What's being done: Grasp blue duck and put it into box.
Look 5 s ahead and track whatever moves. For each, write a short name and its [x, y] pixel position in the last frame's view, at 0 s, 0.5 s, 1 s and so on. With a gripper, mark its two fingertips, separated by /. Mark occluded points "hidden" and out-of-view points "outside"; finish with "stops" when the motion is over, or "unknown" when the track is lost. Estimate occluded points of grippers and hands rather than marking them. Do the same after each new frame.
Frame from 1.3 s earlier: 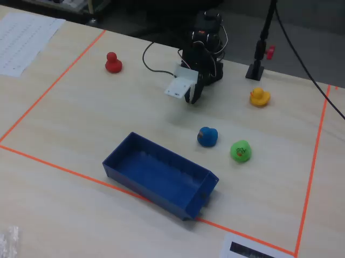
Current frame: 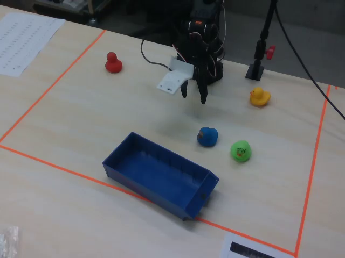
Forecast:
blue rubber duck: [208, 137] [208, 137] [208, 137] [208, 137] [208, 138] [209, 139] [185, 132] [158, 138] [155, 160] [155, 166] [155, 166]
gripper: [186, 100]/[200, 106] [194, 118]/[213, 127] [200, 128]/[220, 136] [201, 133]/[221, 140] [201, 134]/[220, 141] [202, 138]/[211, 142] [177, 125]/[180, 127] [160, 141]/[162, 143] [157, 150]/[166, 160] [172, 113]/[172, 113] [183, 106]/[183, 106]

